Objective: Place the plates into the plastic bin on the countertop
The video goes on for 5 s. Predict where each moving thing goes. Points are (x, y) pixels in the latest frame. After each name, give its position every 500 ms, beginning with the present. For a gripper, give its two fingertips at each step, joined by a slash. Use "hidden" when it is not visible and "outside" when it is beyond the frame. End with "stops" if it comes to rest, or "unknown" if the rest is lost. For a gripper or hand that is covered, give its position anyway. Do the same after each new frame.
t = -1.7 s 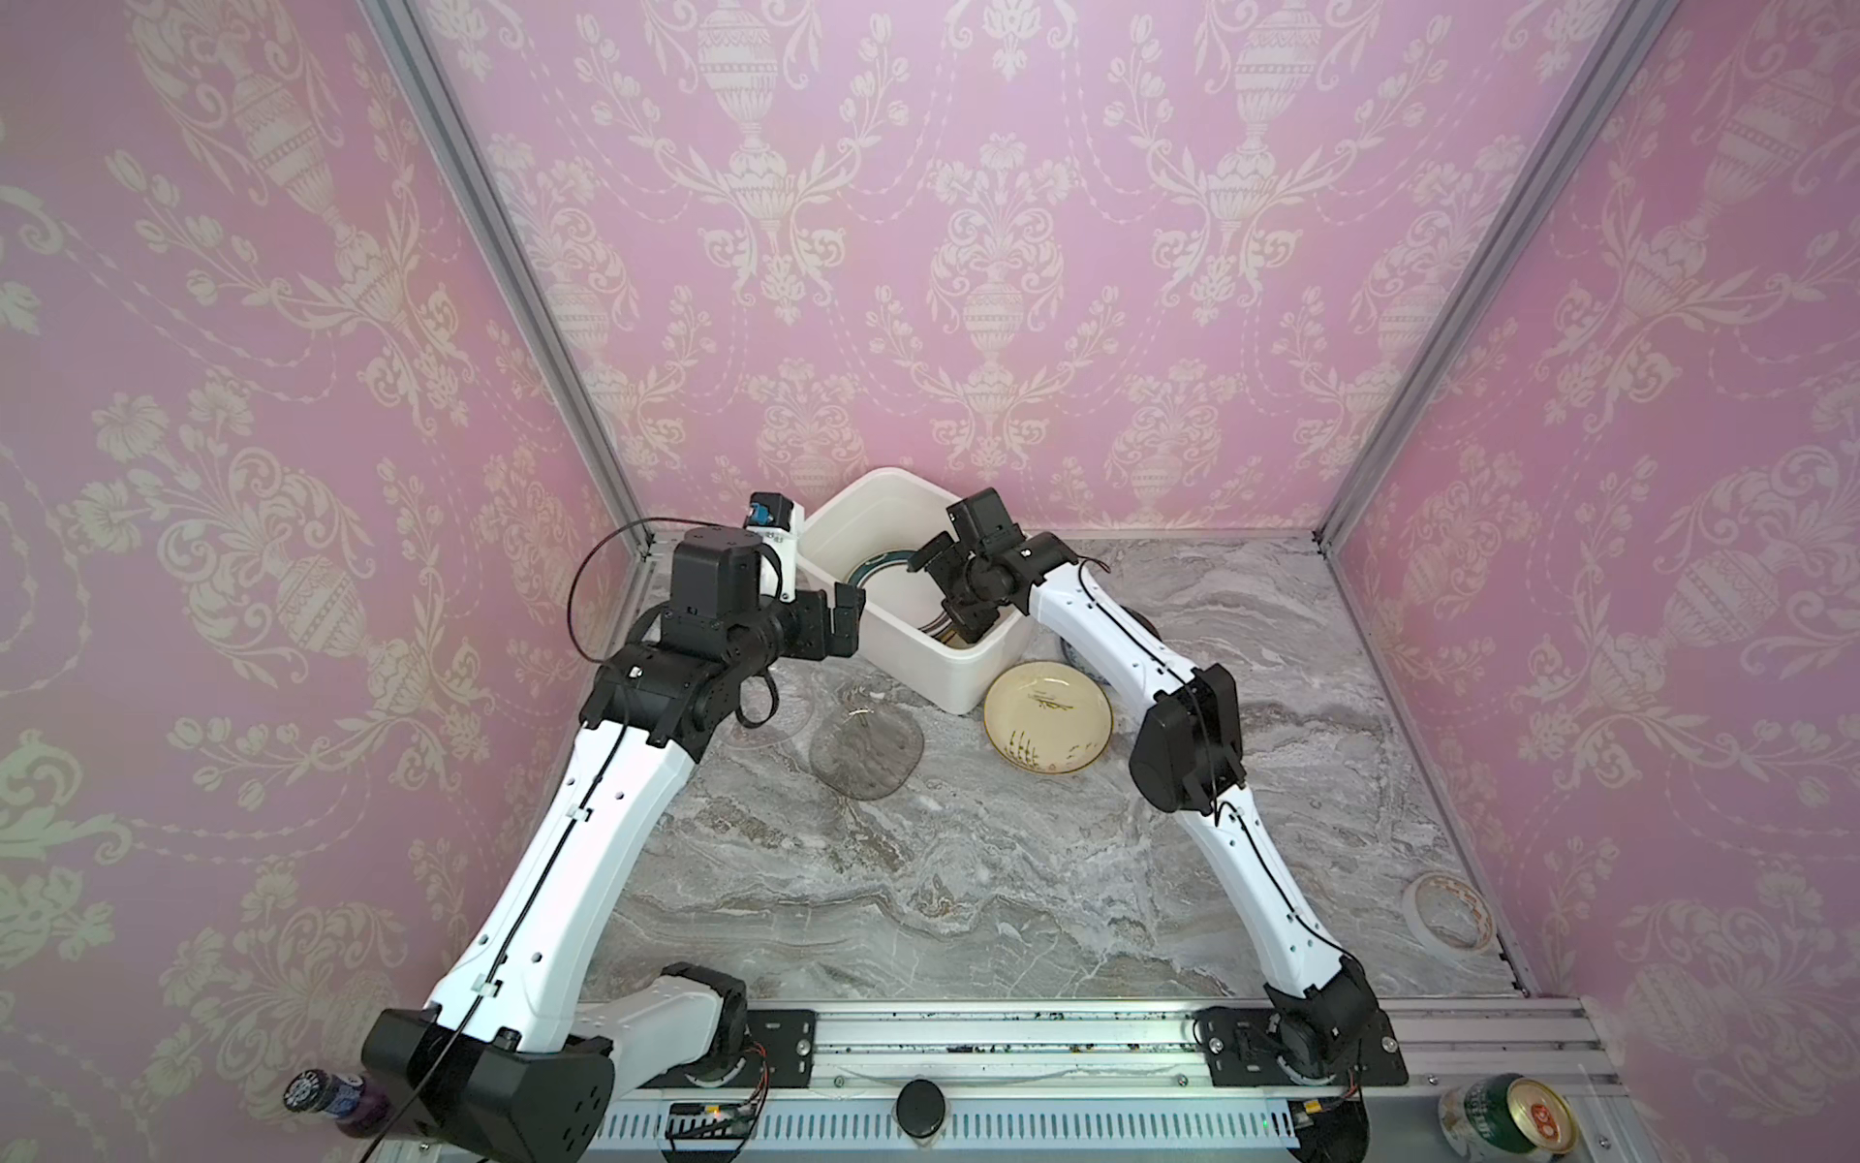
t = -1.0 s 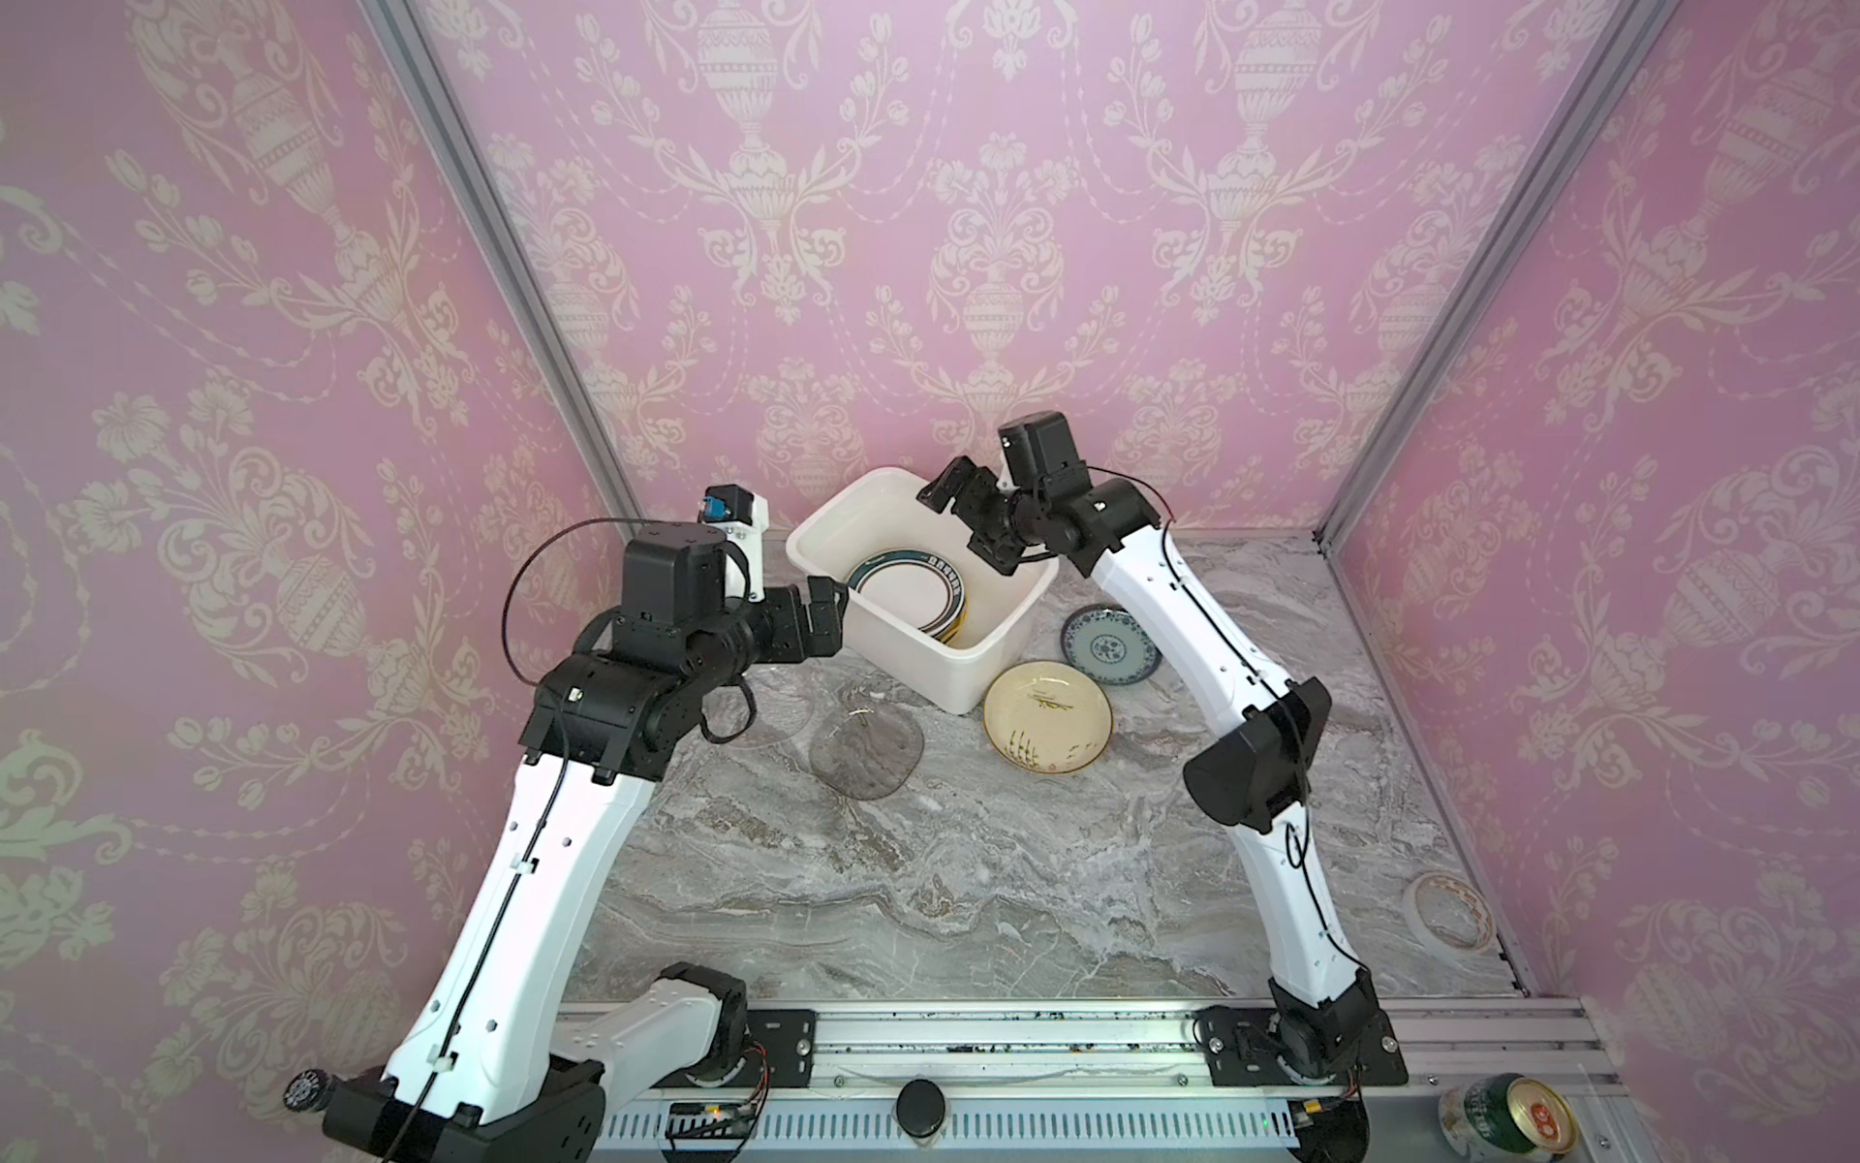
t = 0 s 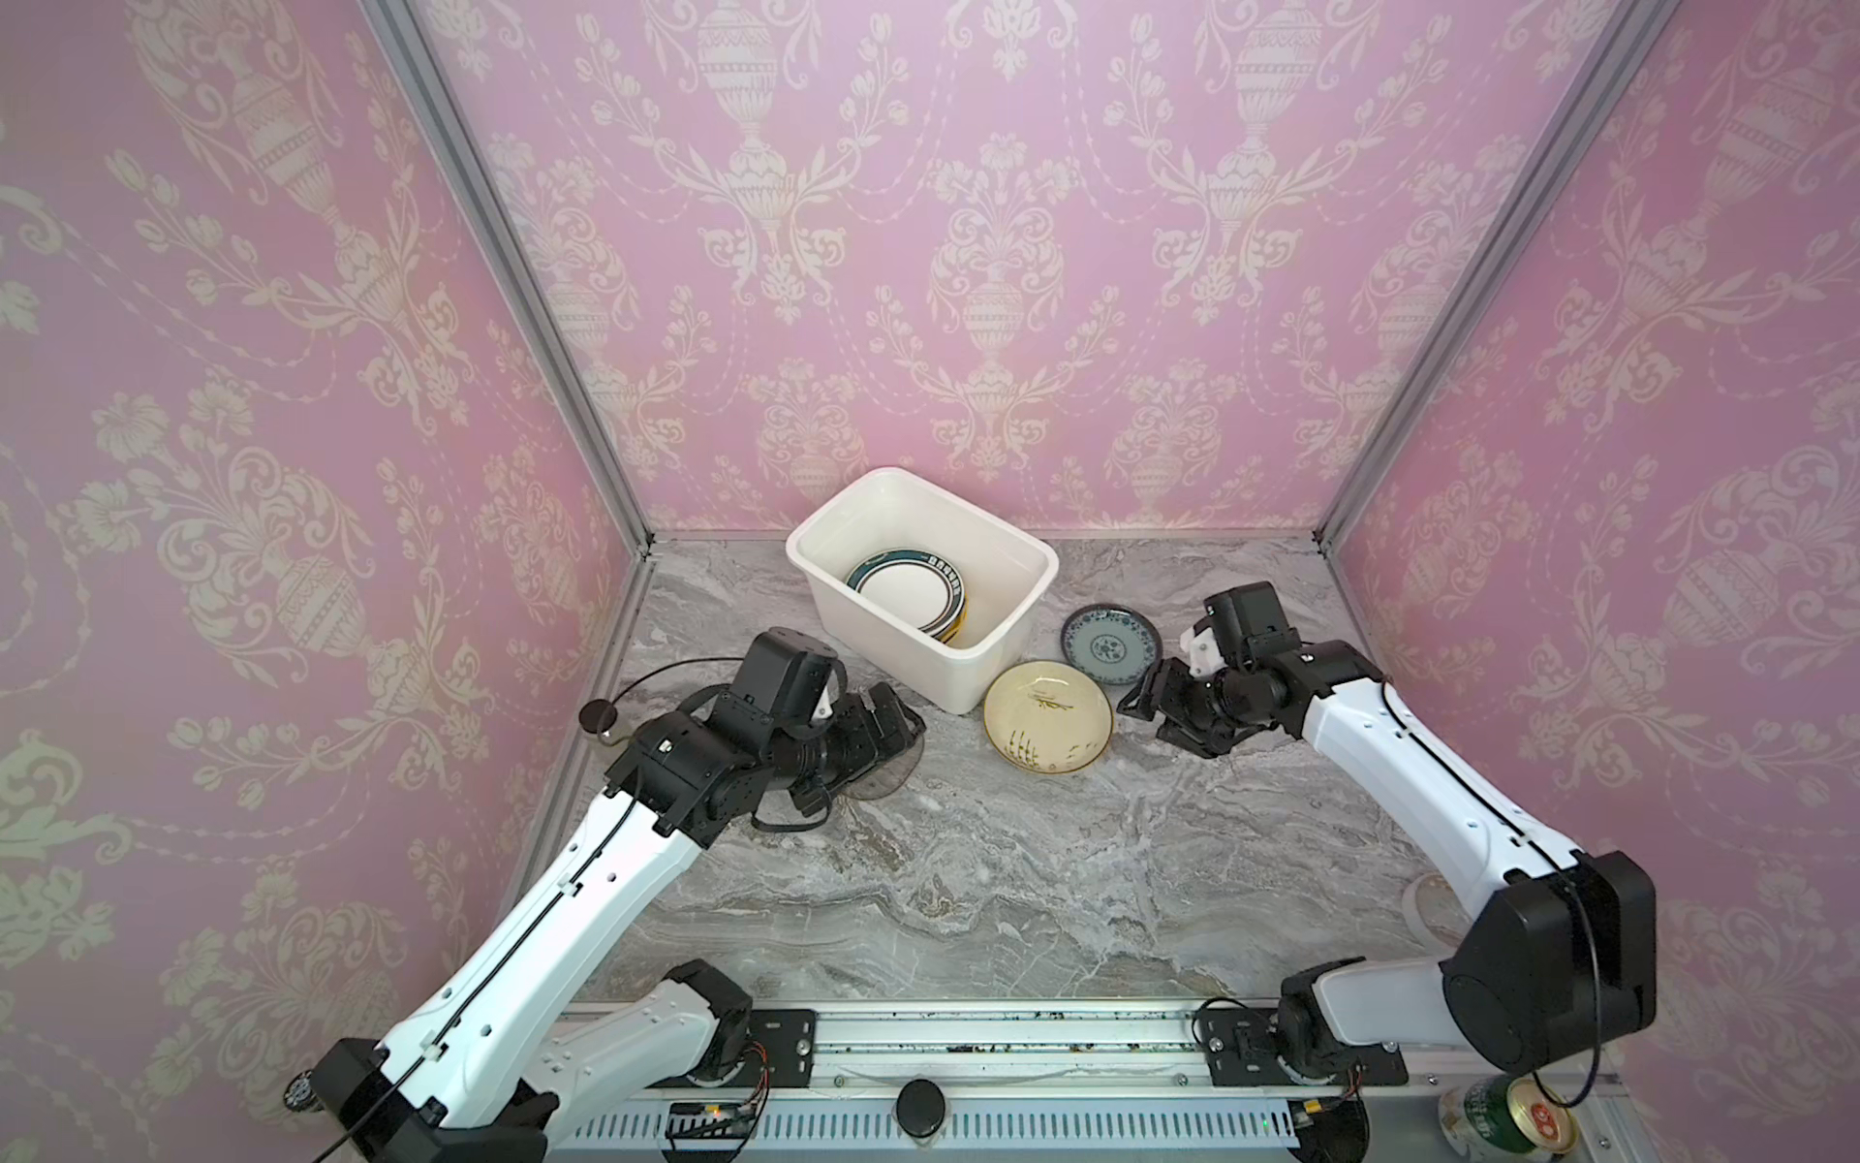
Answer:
cream plate with plant motif: (1046, 715) (1046, 715) (1049, 718) (1058, 739) (1088, 783) (1110, 805) stops
robot's left gripper: (856, 772)/(922, 726) (856, 786)/(926, 748) (868, 776)/(935, 740) (896, 762)/(959, 731) (926, 767)/(990, 744) (976, 769)/(1043, 761) (1010, 803)/(1074, 785) (1044, 798)/(1102, 771) stops
robot's right gripper: (1119, 708)/(1155, 732) (1101, 734)/(1129, 749) (1108, 743)/(1115, 746) (1118, 761)/(1123, 762) (1148, 820)/(1157, 824) (1174, 829)/(1203, 844) (1163, 794)/(1198, 826) (1145, 777)/(1181, 816) (1137, 771)/(1164, 808) (1130, 773)/(1150, 800) (1140, 796)/(1146, 803)

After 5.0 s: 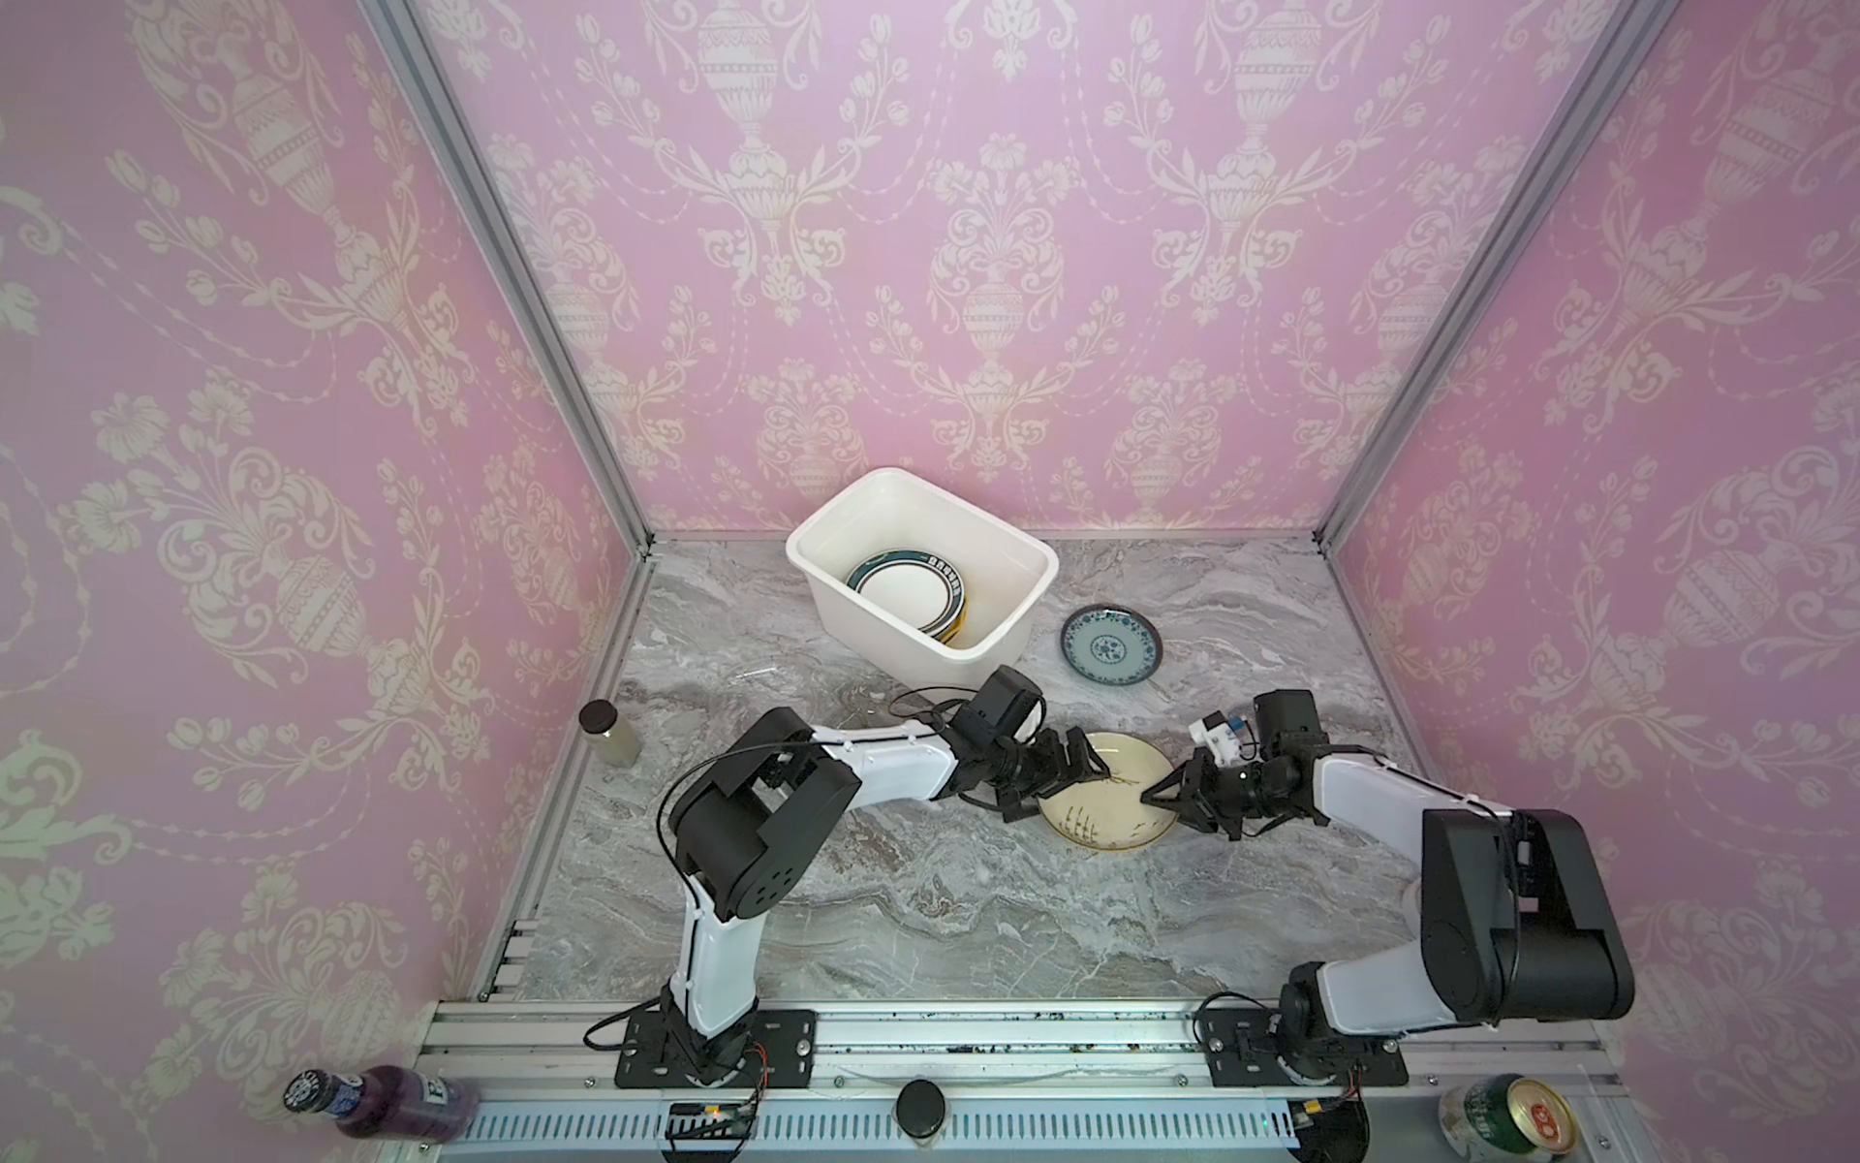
cream plate with plant motif: (1110, 791) (1135, 742) (1129, 671) (1058, 586) (962, 526) (916, 548) (897, 572) (896, 584) stops
robot's left gripper: (1054, 805)/(1108, 773) (1047, 777)/(1105, 753) (900, 652)/(972, 649) (805, 660)/(884, 656) (769, 641)/(856, 642) (776, 643)/(862, 645) (789, 640)/(872, 643) (788, 639)/(872, 641) (781, 635)/(865, 635) (777, 623)/(862, 623) (762, 619)/(850, 612)
robot's right gripper: (1141, 798)/(1146, 805) (1164, 764)/(1171, 769) (1193, 672)/(1200, 678) (1106, 597)/(1112, 605) (992, 540)/(997, 548) (938, 565)/(943, 573) (920, 584)/(924, 592) (916, 591)/(924, 605) (910, 573)/(935, 616) (917, 558)/(946, 612) (919, 498)/(955, 553)

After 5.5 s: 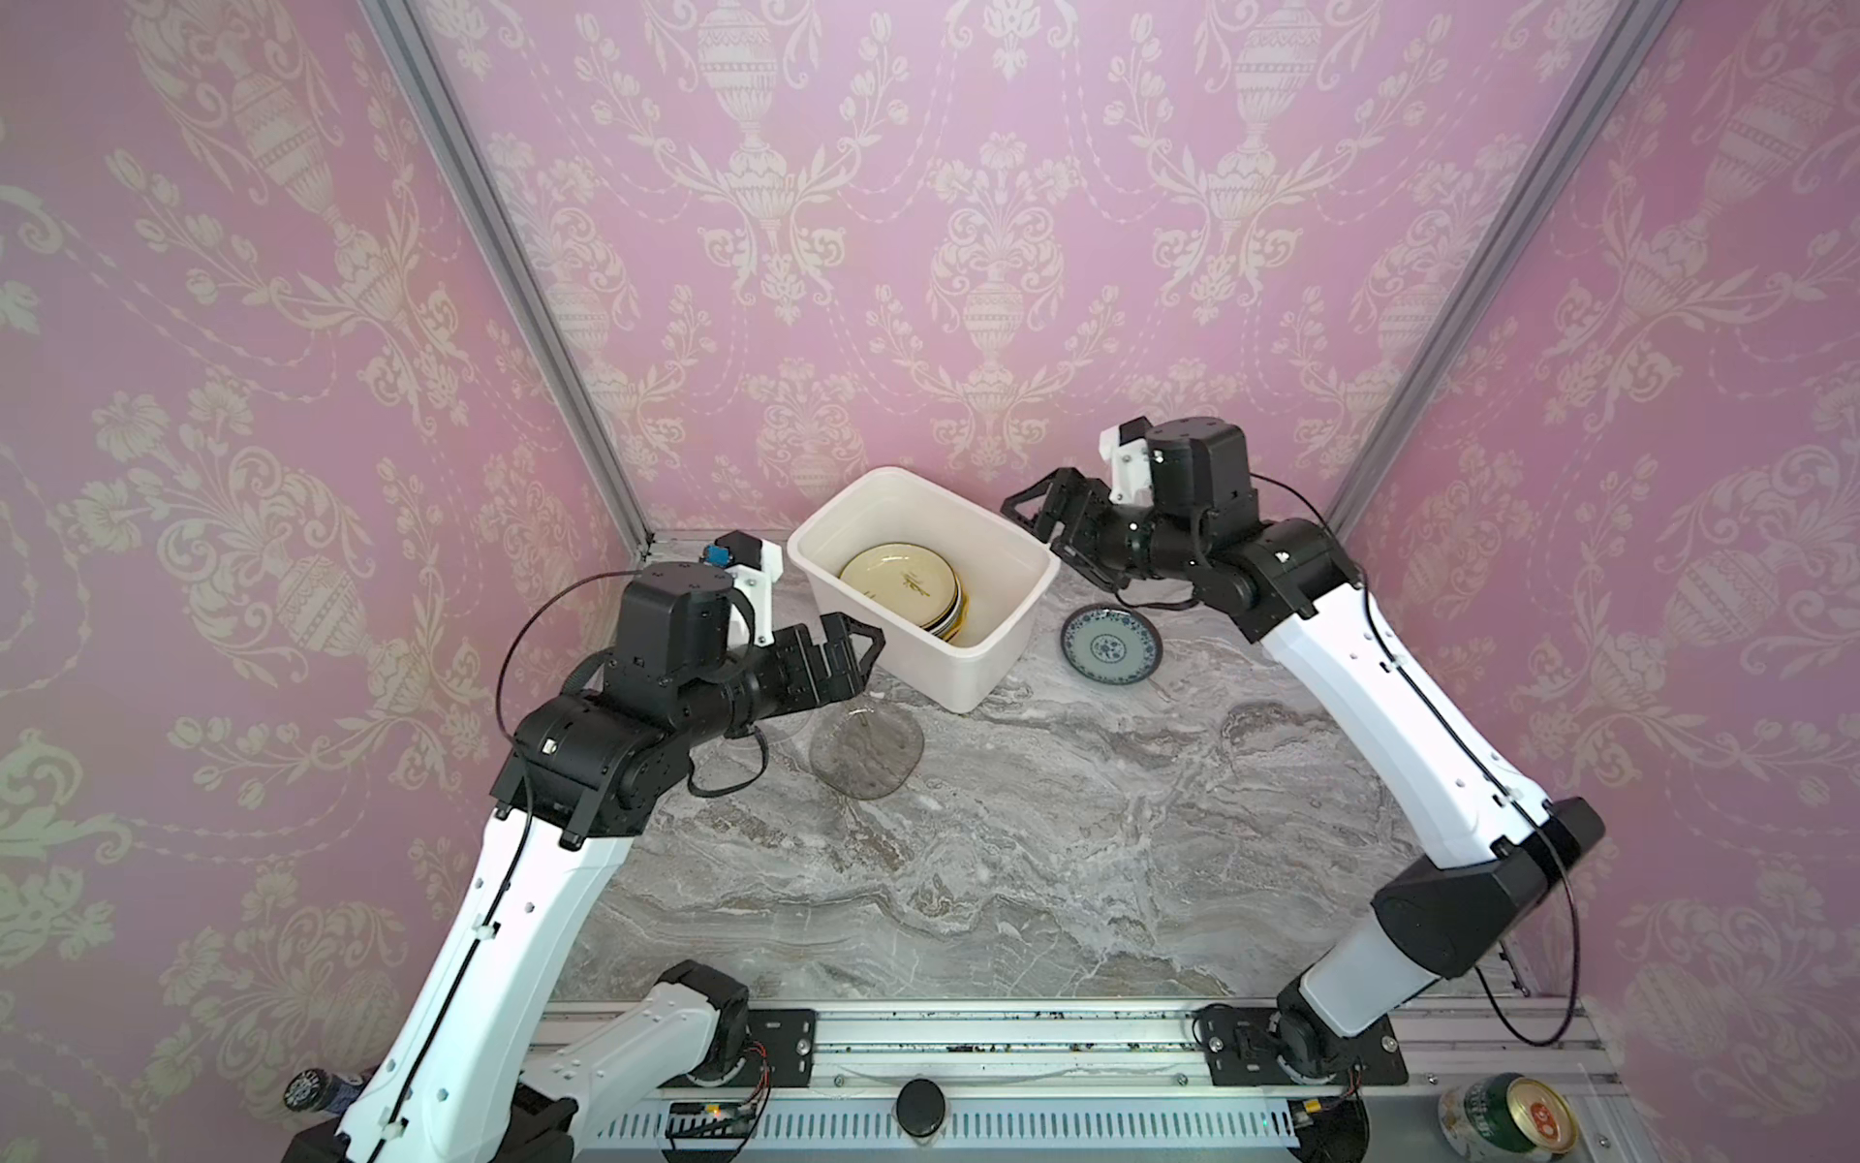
small blue patterned plate: (1110, 643) (1110, 643) (1110, 643) (1110, 643) (1110, 645) (1110, 654) (1104, 690) (1086, 763) (1072, 820) stops
robot's left gripper: (807, 659)/(882, 640) (960, 689)/(1041, 688) (1015, 665)/(1091, 653) (1011, 667)/(1087, 653) (997, 678)/(1072, 662) (998, 680)/(1073, 664) (982, 710)/(1058, 698) (964, 771)/(1034, 762) (973, 799)/(1041, 789) (990, 821)/(1055, 806) (1015, 833)/(1073, 815)
robot's right gripper: (1006, 506)/(1051, 543) (1181, 595)/(1213, 637) (1189, 666)/(1205, 692) (1164, 680)/(1176, 699) (1142, 672)/(1150, 685) (1146, 676)/(1147, 677) (1154, 705)/(1155, 707) (1126, 788)/(1128, 789) (1123, 820)/(1129, 823) (1108, 814)/(1140, 828) (1097, 807)/(1124, 822)

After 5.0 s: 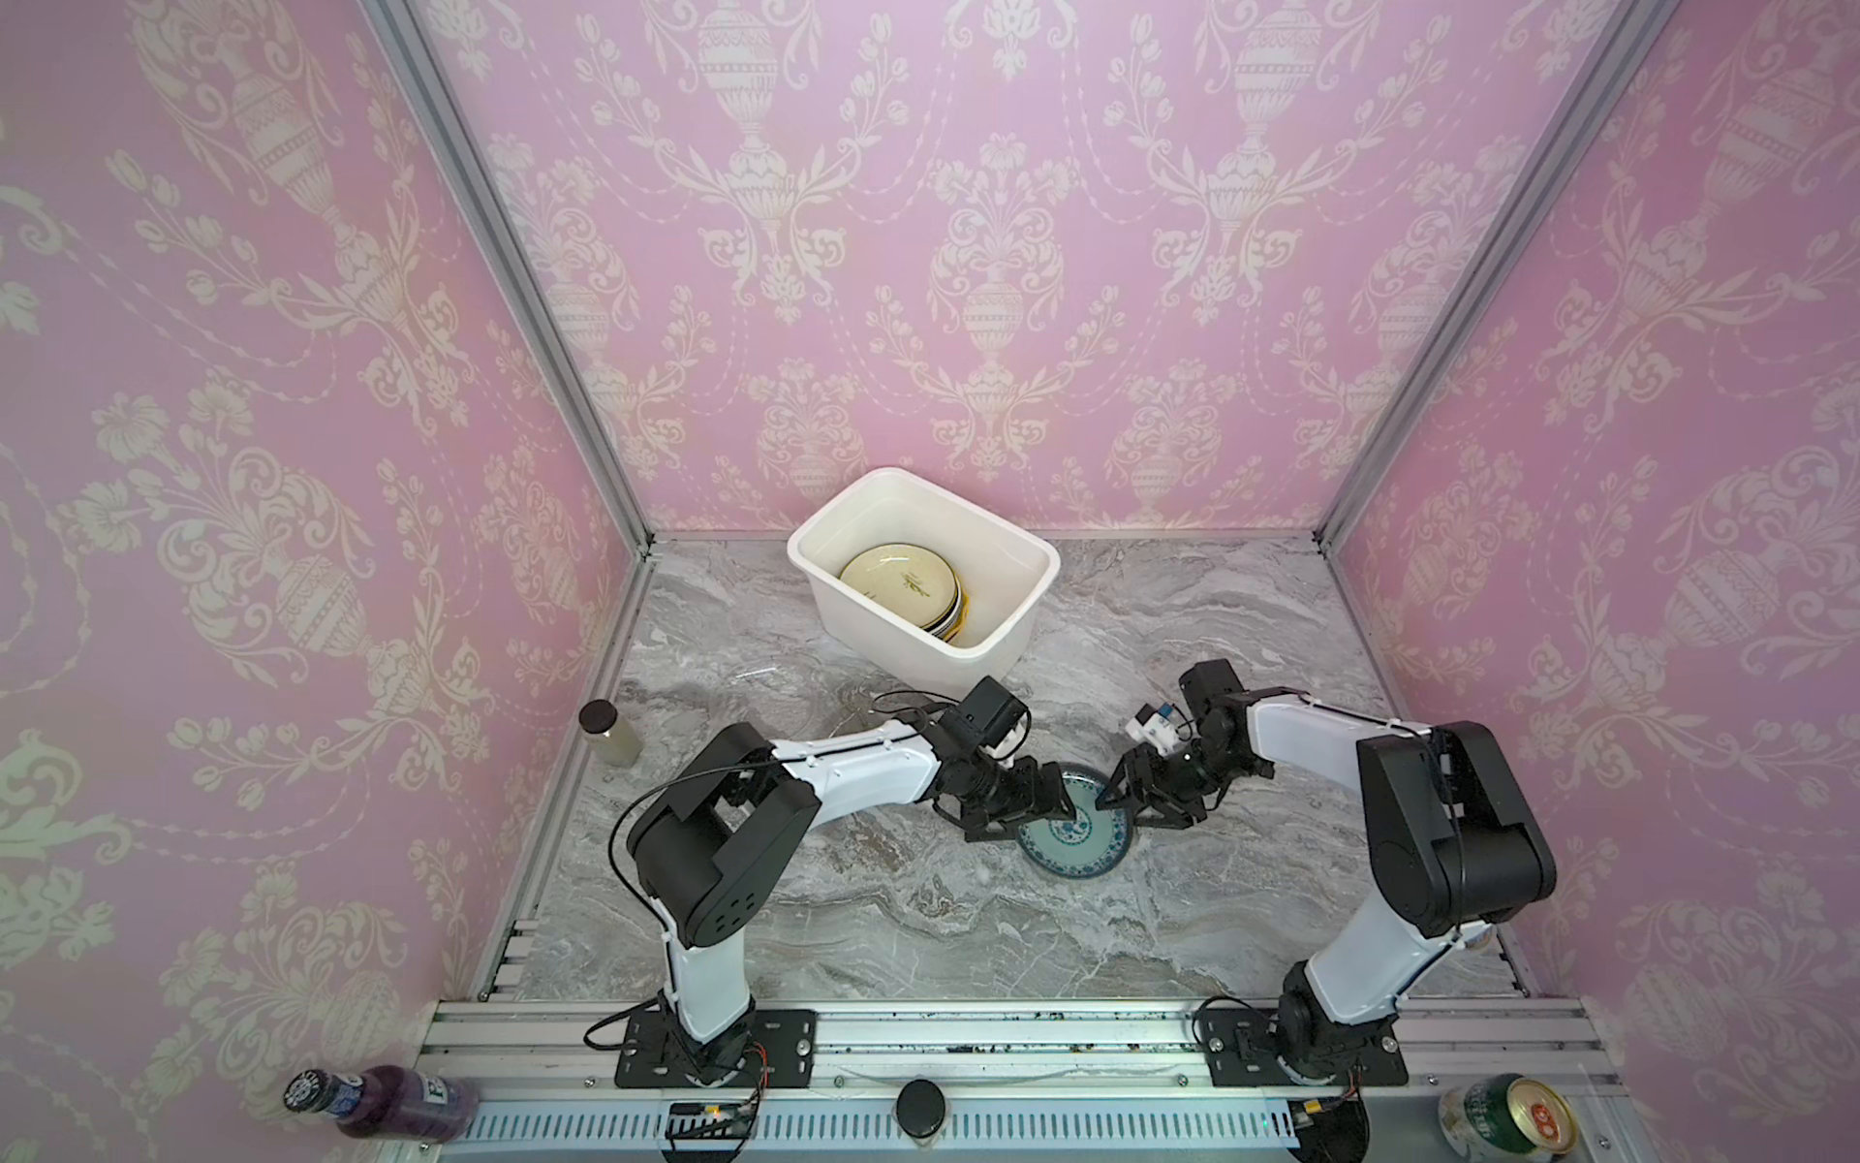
small blue patterned plate: (1075, 820) (1072, 817) (1079, 803) (1113, 723) (1065, 605) (982, 529) (928, 530) (901, 538) (884, 554) (881, 576) (892, 584)
robot's left gripper: (1015, 833)/(1073, 815) (1017, 837)/(1072, 818) (1016, 836)/(1072, 816) (971, 751)/(1040, 745) (793, 632)/(875, 621) (786, 627)/(867, 611) (797, 636)/(877, 623) (810, 642)/(888, 630) stops
robot's right gripper: (1097, 807)/(1124, 822) (1099, 808)/(1112, 817) (1109, 806)/(1112, 808) (1157, 736)/(1160, 737) (1124, 587)/(1127, 589) (1012, 539)/(1014, 542) (953, 559)/(955, 562) (928, 552)/(930, 555) (908, 559)/(910, 561) (907, 589)/(910, 592) (904, 582)/(915, 597)

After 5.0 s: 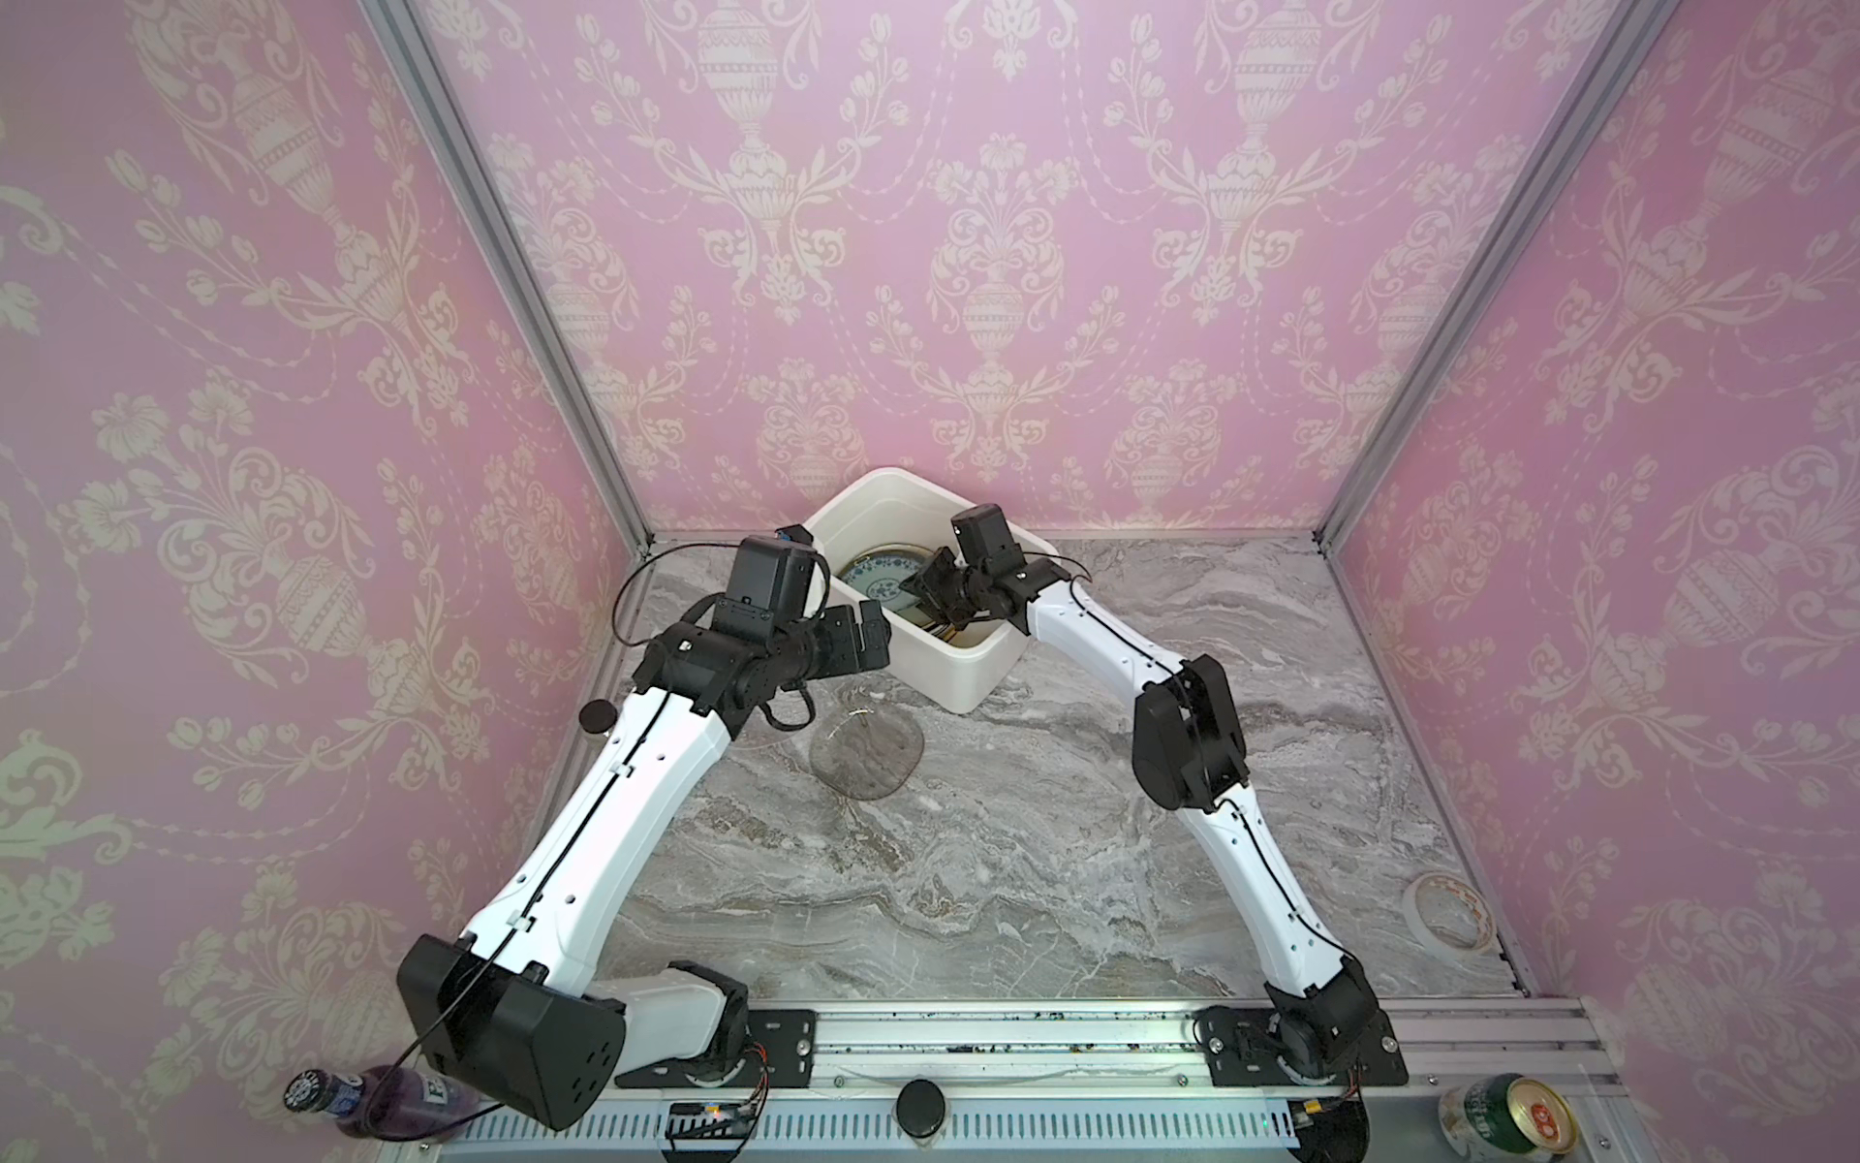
robot's left gripper: (811, 644)/(888, 630) (810, 643)/(886, 630) (816, 650)/(891, 636) (824, 656)/(897, 642) (784, 661)/(863, 642) (738, 725)/(820, 692) (760, 775)/(838, 744) (774, 810)/(834, 761) (801, 807)/(835, 767) (820, 792)/(833, 779) (827, 788)/(830, 785)
robot's right gripper: (904, 582)/(915, 597) (898, 570)/(924, 604) (908, 542)/(940, 576) (934, 531)/(966, 561) (925, 482)/(960, 508) (935, 574)/(975, 593) (977, 734)/(1008, 762) (951, 756)/(975, 786) (928, 759)/(950, 790) stops

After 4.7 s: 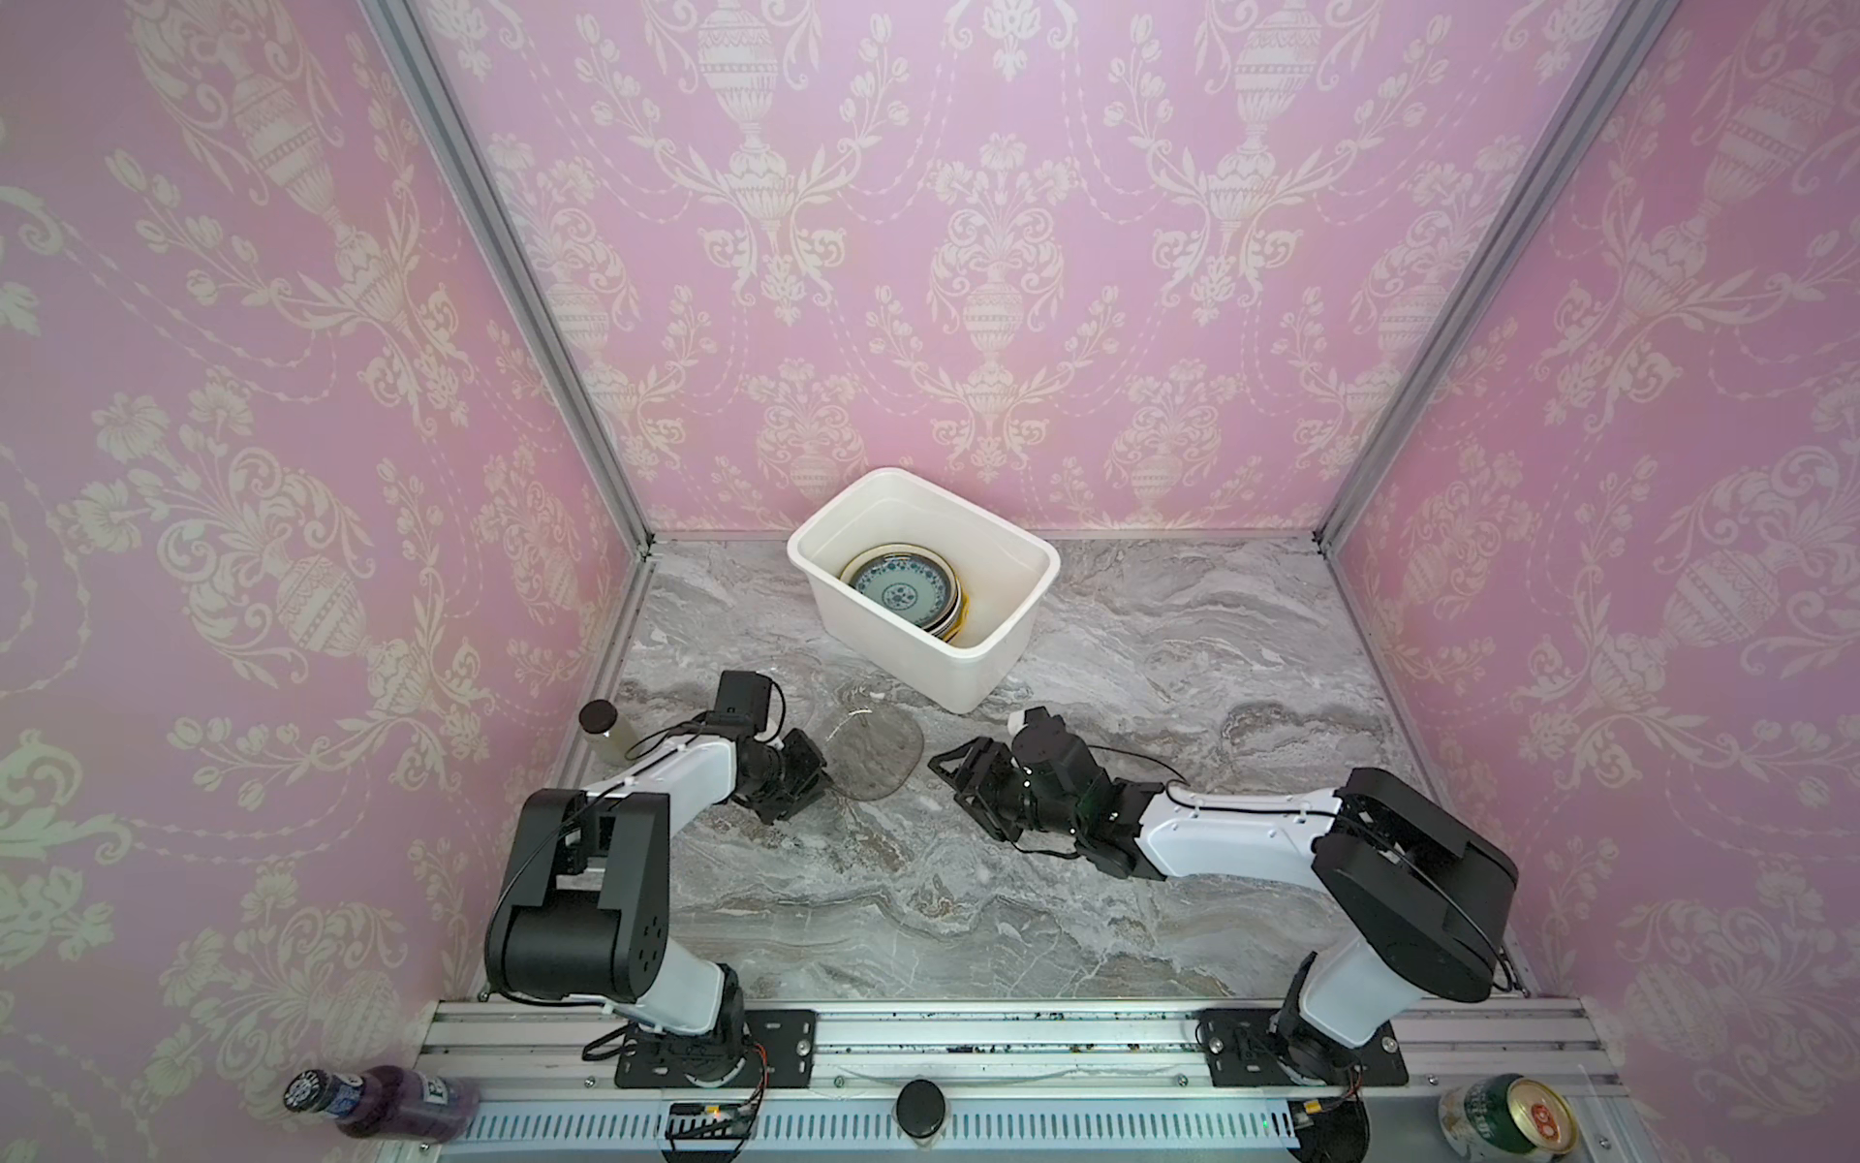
clear glass plate: (869, 750) (875, 762) (893, 777) (913, 788) (939, 800) (948, 799) (956, 788) (937, 649) (920, 555) (906, 522) (901, 526)
robot's left gripper: (823, 791)/(831, 781) (828, 788)/(830, 786) (832, 793)/(834, 791) (850, 793)/(852, 792) (875, 794)/(877, 793) (882, 795)/(884, 794) (880, 776)/(895, 769) (778, 703)/(842, 678) (715, 652)/(803, 643) (717, 670)/(807, 659) (735, 672)/(821, 657)
robot's right gripper: (931, 763)/(954, 795) (934, 758)/(956, 789) (948, 741)/(983, 762) (1000, 767)/(1033, 769) (998, 762)/(1017, 763) (994, 765)/(1001, 766) (1009, 761)/(1010, 761) (1001, 647)/(1003, 648) (979, 568)/(980, 569) (937, 542)/(937, 543) (935, 551)/(936, 552)

